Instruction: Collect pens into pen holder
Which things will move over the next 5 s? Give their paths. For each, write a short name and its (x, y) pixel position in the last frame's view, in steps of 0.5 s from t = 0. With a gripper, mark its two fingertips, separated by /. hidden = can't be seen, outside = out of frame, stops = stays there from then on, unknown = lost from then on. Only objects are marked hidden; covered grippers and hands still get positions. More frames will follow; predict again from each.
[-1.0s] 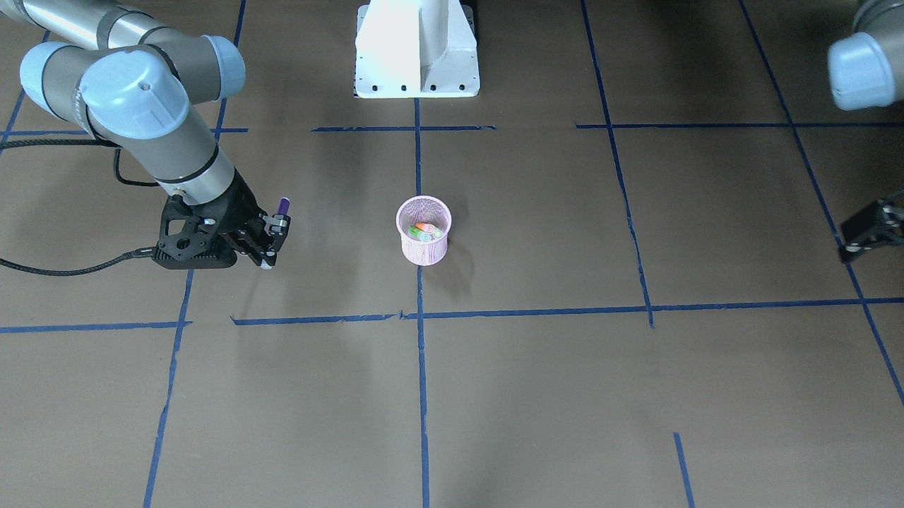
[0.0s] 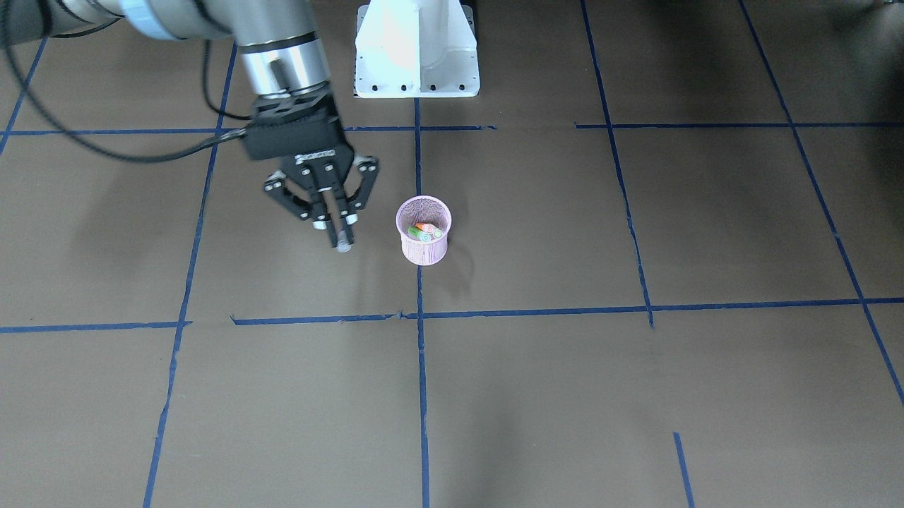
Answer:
purple pen: (338, 224) (382, 220) (426, 216) stops
robot's right gripper: (391, 224)/(380, 227) (431, 209)/(421, 211) (437, 233)/(428, 235) (446, 232)/(414, 239) (406, 242)/(346, 256) (237, 283)/(171, 302) (9, 279)/outside outside outside outside outside

